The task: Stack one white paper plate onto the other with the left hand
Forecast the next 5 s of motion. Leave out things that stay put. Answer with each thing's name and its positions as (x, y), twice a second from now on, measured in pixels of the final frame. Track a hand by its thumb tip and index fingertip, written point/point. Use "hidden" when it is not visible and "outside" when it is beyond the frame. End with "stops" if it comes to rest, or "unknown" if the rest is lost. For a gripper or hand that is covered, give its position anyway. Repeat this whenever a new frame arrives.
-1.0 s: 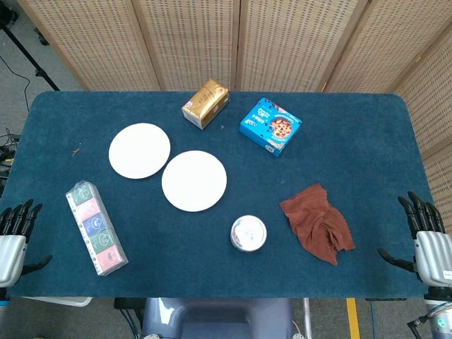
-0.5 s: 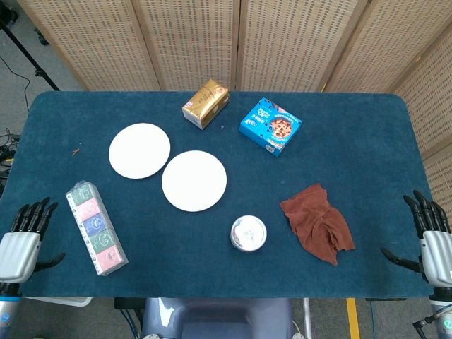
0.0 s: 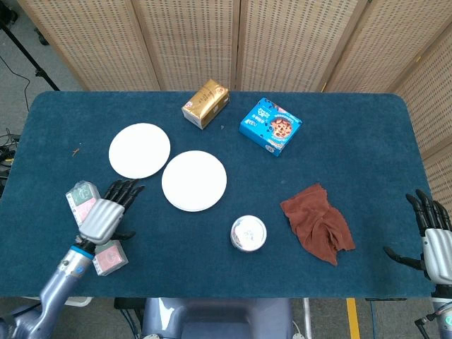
white paper plate: (194, 181) (194, 181) (194, 181) (194, 181) (194, 178) (192, 172) (164, 147) (133, 140) (139, 148) stops
left robot hand: (135, 232)/(145, 186) (163, 220)/(174, 190) (175, 213)/(182, 196) (180, 210)/(185, 198) (179, 203)/(182, 197) (174, 190)/(177, 185) (146, 161)/(148, 156) (118, 153)/(119, 149) (121, 170)/(124, 165) (121, 179)/(123, 173) (125, 177)/(127, 157)
right robot hand: (384, 247)/(406, 194) (388, 244)/(414, 192) (392, 243)/(419, 191) (394, 242)/(421, 191) (394, 242)/(422, 191) (393, 243)/(421, 191) (390, 244)/(414, 192) (384, 246)/(406, 194) stops

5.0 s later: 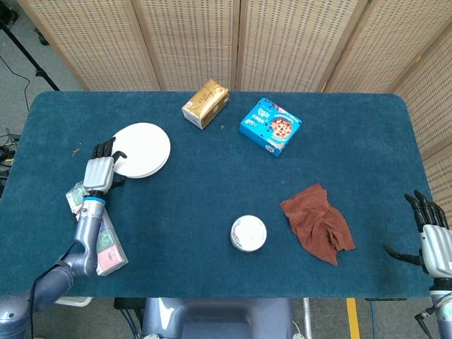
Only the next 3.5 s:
left robot hand: (125, 177)/(127, 157) (121, 185)/(117, 145) (122, 187)/(117, 144) (133, 186)/(130, 141) (137, 181)/(135, 138) (141, 179)/(141, 137) (123, 175)/(119, 128) (61, 216)/(45, 165)

